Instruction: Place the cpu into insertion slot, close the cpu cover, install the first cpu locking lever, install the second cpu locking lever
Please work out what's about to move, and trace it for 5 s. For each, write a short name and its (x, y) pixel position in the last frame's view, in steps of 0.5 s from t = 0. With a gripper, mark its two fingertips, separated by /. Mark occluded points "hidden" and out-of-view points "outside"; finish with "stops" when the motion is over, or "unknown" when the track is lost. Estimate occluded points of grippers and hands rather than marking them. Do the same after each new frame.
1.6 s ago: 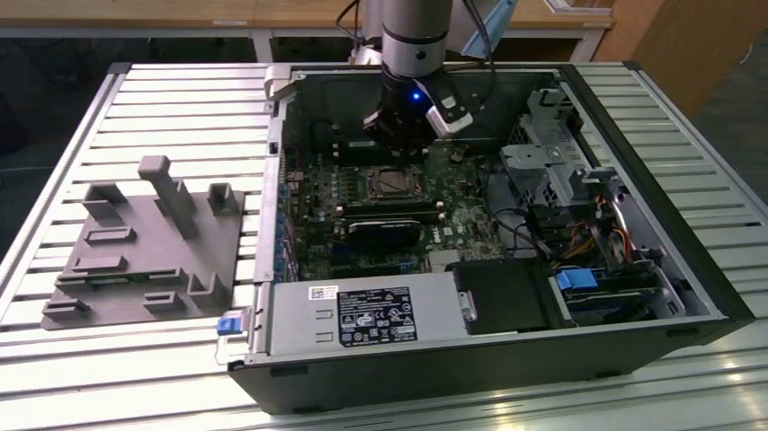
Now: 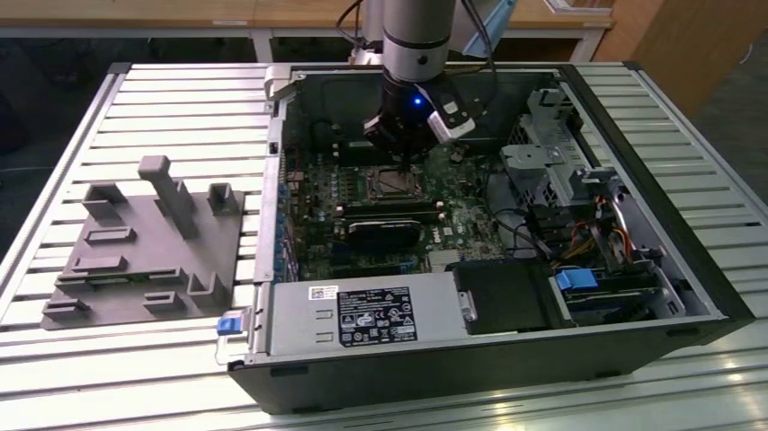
gripper: (403, 177)/(403, 177) (404, 174)/(403, 175) (405, 167)/(404, 167) (405, 171)/(405, 171) (406, 177)/(406, 177) (407, 182)/(406, 182) (408, 187)/(407, 187) (408, 190)/(408, 190) (404, 193)/(403, 193) (400, 197)/(400, 197) (394, 199)/(394, 199)

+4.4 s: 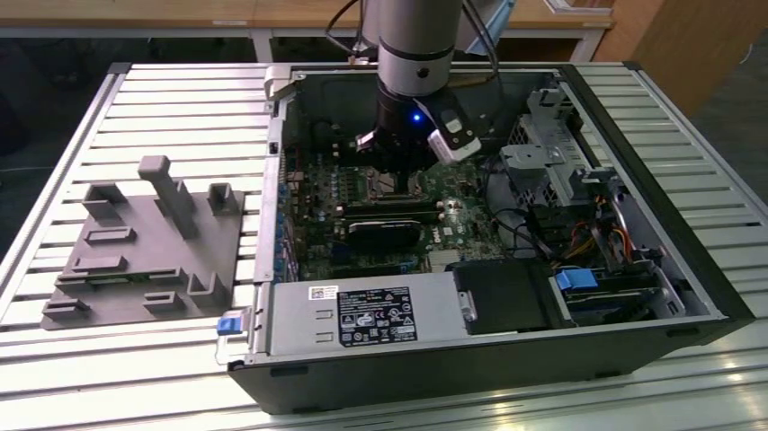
gripper: (401, 196)/(400, 196) (395, 198)/(395, 198) (391, 202)/(390, 202) (388, 203)/(388, 203) (384, 205)/(384, 205) (382, 205)/(381, 206) (381, 208)/(381, 208) (381, 211)/(380, 211) (380, 211)/(379, 211) (380, 209)/(379, 209) (380, 204)/(379, 204)

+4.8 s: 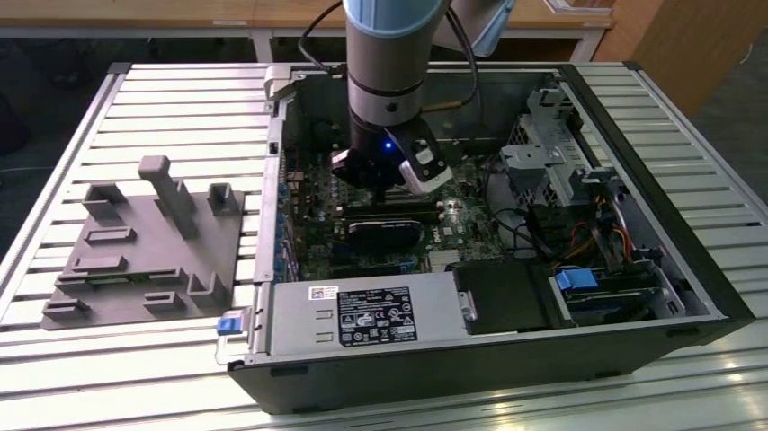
gripper: (380, 206)/(379, 206) (379, 200)/(378, 201) (378, 195)/(377, 195) (377, 190)/(376, 190) (382, 189)/(381, 189) (389, 190)/(388, 190) (389, 194)/(389, 194) (388, 198)/(387, 198) (382, 199)/(381, 199) stops

